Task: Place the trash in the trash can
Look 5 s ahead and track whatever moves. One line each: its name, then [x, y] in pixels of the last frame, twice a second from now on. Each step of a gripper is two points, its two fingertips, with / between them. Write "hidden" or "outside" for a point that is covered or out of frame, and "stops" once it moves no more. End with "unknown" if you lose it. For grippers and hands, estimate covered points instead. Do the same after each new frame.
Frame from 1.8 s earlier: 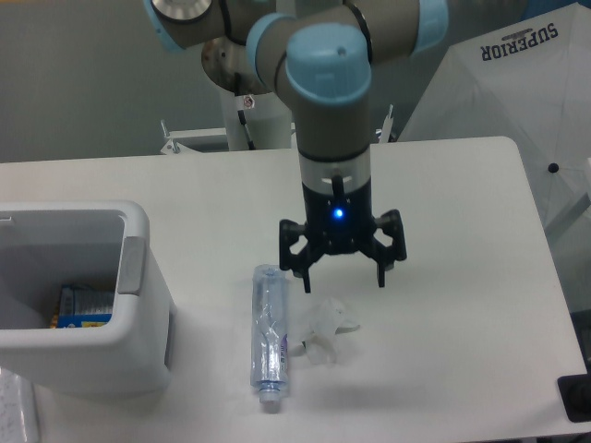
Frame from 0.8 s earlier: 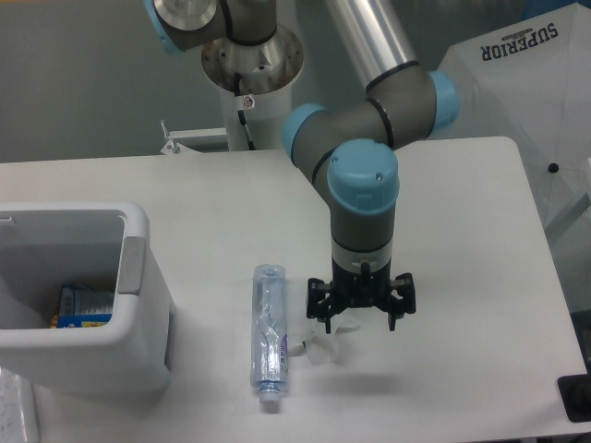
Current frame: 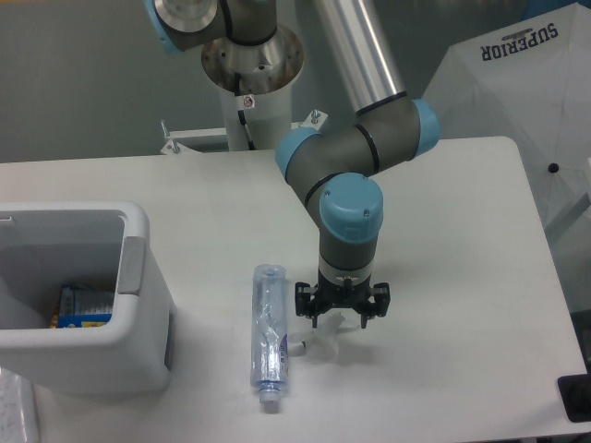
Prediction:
crumpled white wrapper: [325, 332] [344, 337] [357, 356] [337, 354] [221, 317] [62, 274] [44, 274] hidden hidden hidden hidden
gripper: [364, 323]/[316, 322] [343, 328]/[335, 328] [341, 338]/[340, 338] [340, 343]/[339, 343] [206, 253]/[204, 252] [28, 232]/[24, 230] [10, 240]/[4, 238] [55, 262]/outside [183, 274]/[102, 261] [372, 326]/[307, 335] [398, 384]/[340, 401]

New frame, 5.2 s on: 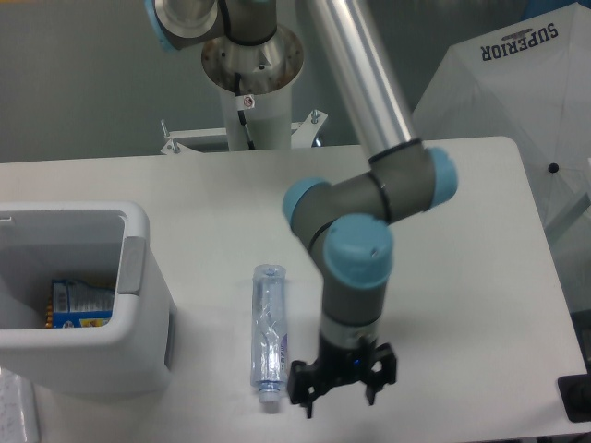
clear plastic bottle: [270, 336] [270, 336] [270, 336] [270, 336] [270, 336] [270, 336] [270, 336] [302, 336] [300, 304] [221, 287] [124, 276]
gripper: [371, 400]/[315, 413] [325, 411]/[270, 416] [307, 406]/[254, 409] [296, 404]/[243, 407] [290, 399]/[245, 401] [286, 401]/[250, 402] [277, 402]/[258, 403] [310, 409]/[293, 411] [365, 371]/[344, 378] [238, 317]/[209, 321] [72, 316]/[40, 316]

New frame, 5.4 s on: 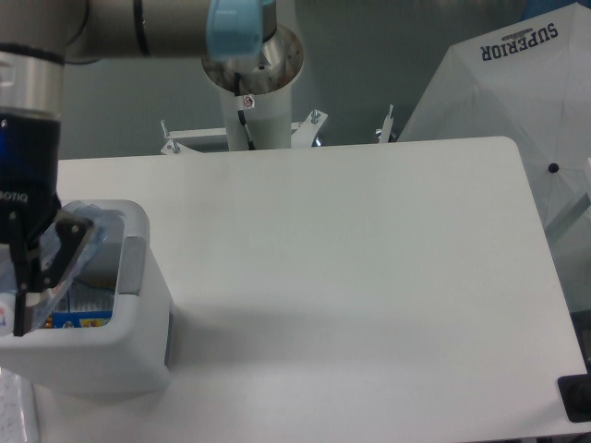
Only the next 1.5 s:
clear plastic bottle: [48, 268] [44, 284] [48, 305] [42, 305]
gripper: [8, 332]/outside [5, 360]/outside [58, 347]/outside [267, 354]/[181, 366]

